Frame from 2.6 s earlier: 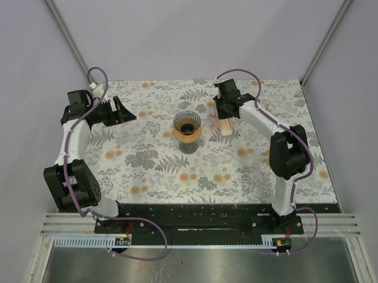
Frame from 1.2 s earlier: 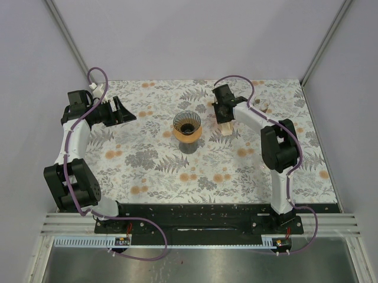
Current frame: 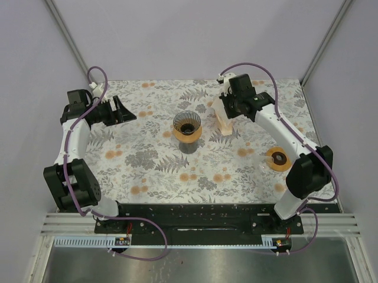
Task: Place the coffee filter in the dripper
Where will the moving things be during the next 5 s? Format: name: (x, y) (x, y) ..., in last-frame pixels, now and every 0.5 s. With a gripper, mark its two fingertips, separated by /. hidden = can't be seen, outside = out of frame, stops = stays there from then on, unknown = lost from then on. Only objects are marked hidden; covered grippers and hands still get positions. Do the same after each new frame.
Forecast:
white paper coffee filter: (220, 108) (208, 99) (192, 113) hidden hidden hidden (182, 118) (182, 118) (183, 120) stops
robot's left gripper: (126, 119)/(136, 117) (127, 114)/(136, 112) (139, 112)/(148, 113) (147, 114)/(156, 116) (148, 114)/(158, 117) (152, 115)/(161, 119) (158, 108)/(166, 112) (166, 111)/(174, 114) (168, 115)/(176, 119) (168, 112)/(177, 117) (165, 107)/(176, 112)
robot's right gripper: (228, 112)/(228, 112) (220, 105)/(220, 105) (205, 114)/(205, 114) (200, 114)/(200, 114) (195, 117)/(195, 117) (190, 131)/(185, 119) (191, 105)/(196, 96) (183, 96)/(185, 95) (184, 111)/(184, 111) (187, 120)/(187, 120) (185, 123)/(185, 123)

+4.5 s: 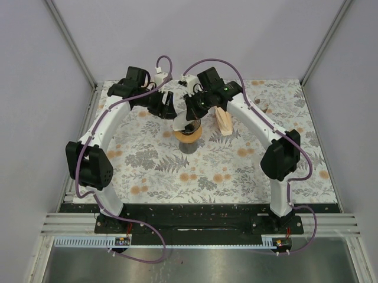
robot's left gripper: (168, 113)/(177, 117) (165, 107)/(175, 112) (170, 114)/(180, 119) (170, 117)/(180, 120) (170, 118)/(179, 121) (169, 117)/(179, 120) (166, 112)/(176, 115) (171, 119)/(179, 121) (171, 117)/(178, 119) (171, 117)/(178, 119) (161, 108)/(168, 110)
robot's right gripper: (187, 120)/(187, 120) (185, 123)/(185, 123) (186, 125)/(186, 125) (189, 126)/(189, 126) (187, 120)/(187, 120) (189, 130)/(189, 130) (191, 132)/(191, 132) (189, 130)/(190, 130) (186, 126)/(192, 122) (190, 118)/(199, 110) (181, 128)/(195, 113)

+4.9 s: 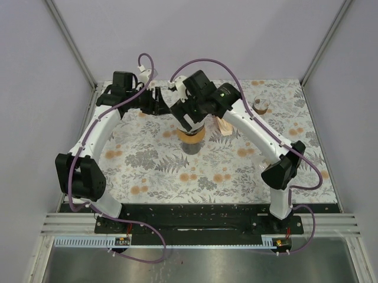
small glass carafe with brown band: (260, 106) (260, 106) (260, 106) (260, 106) (260, 106) (260, 106) (260, 106) (260, 106) (261, 104) (257, 108) (237, 130)
robot's left gripper: (163, 109)/(171, 111) (157, 108)/(164, 109) (157, 109)/(165, 110) (157, 109)/(164, 110) (157, 109)/(164, 110) (156, 109)/(165, 110) (152, 109)/(162, 111) (151, 112)/(161, 113) (150, 111)/(160, 112) stops
robot's right gripper: (183, 126)/(198, 111) (179, 135)/(188, 124) (183, 131)/(184, 130) (180, 133)/(183, 128) (173, 142)/(183, 127) (200, 96)/(218, 85) (271, 89)/(285, 92) (266, 100)/(276, 103) (269, 106)/(269, 106) (264, 99)/(264, 99) (231, 150)/(231, 150)

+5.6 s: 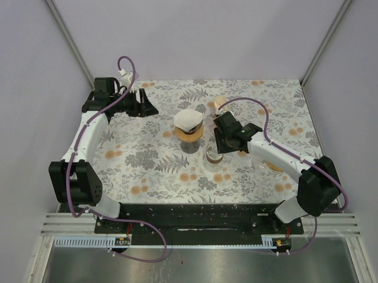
wooden ring holder: (279, 159) (279, 159) (279, 159) (279, 159) (279, 159) (279, 159) (279, 157) (293, 116) (231, 108) (211, 105) (207, 103)
robot's left gripper: (148, 111)/(158, 111) (149, 111)/(158, 111) (149, 111)/(158, 112) (147, 109)/(156, 110) (147, 110)/(156, 110) (147, 109)/(156, 110) (146, 109)/(155, 109) (150, 101)/(159, 103) (191, 100)/(199, 115) (194, 104)/(203, 114) (199, 108)/(200, 109)
robot's right gripper: (219, 150)/(225, 149) (234, 134)/(254, 136) (283, 142)/(295, 152) (280, 157)/(290, 167) (279, 159)/(287, 167) (281, 157)/(285, 162) (283, 158)/(284, 159) (298, 119)/(298, 119) (237, 106)/(237, 106) (217, 104)/(218, 104) (213, 105)/(214, 105)

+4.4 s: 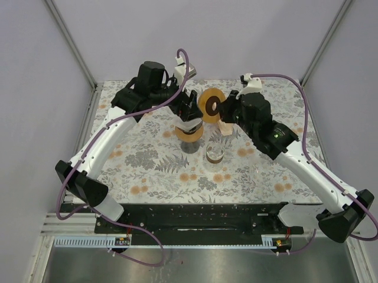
wooden ring holder: (212, 105) (208, 103) (200, 104) (190, 106) (196, 123) (197, 122) (197, 121) (222, 126) (219, 139) (215, 145) (214, 147)
robot's left gripper: (192, 102)/(203, 114) (199, 108)/(199, 109) (187, 100)/(188, 102) (181, 105)/(181, 107) (188, 122)/(187, 123) (188, 120)/(188, 121) (188, 120)/(187, 121) (172, 84)/(173, 105) (141, 98)/(157, 116) (143, 108)/(160, 124) (145, 109)/(161, 125)
robot's right gripper: (219, 105)/(219, 105) (213, 104)/(213, 104) (227, 93)/(246, 95) (222, 92)/(242, 91) (210, 113)/(228, 107) (201, 119)/(213, 115) (202, 119)/(208, 117) (229, 124)/(237, 122) (224, 139)/(232, 138) (219, 145)/(227, 143) (219, 146)/(228, 144)

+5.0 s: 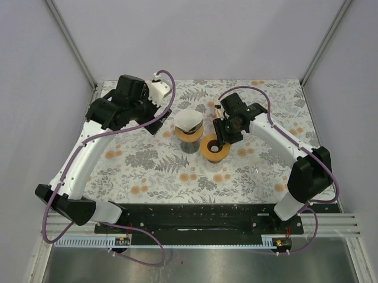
clear ribbed glass dripper: (259, 166) (259, 166) (259, 166) (259, 166) (260, 156) (263, 138) (243, 111) (228, 109) (216, 115) (206, 119) (205, 118)
robot's left gripper: (145, 109)/(161, 125) (145, 109)/(162, 125) (145, 110)/(161, 125) (145, 110)/(162, 126) (145, 110)/(162, 126) (148, 108)/(164, 123) (162, 104)/(177, 116) (185, 107)/(199, 118) (187, 105)/(202, 115) (199, 112)/(199, 112) (198, 112)/(198, 112)
robot's right gripper: (219, 146)/(228, 144) (217, 143)/(235, 139) (255, 133)/(272, 142) (252, 154)/(263, 164) (254, 158)/(254, 158) (266, 138)/(266, 138) (244, 118)/(244, 118) (222, 124)/(222, 124) (216, 126)/(216, 126) (208, 129)/(208, 128) (201, 139)/(213, 114)

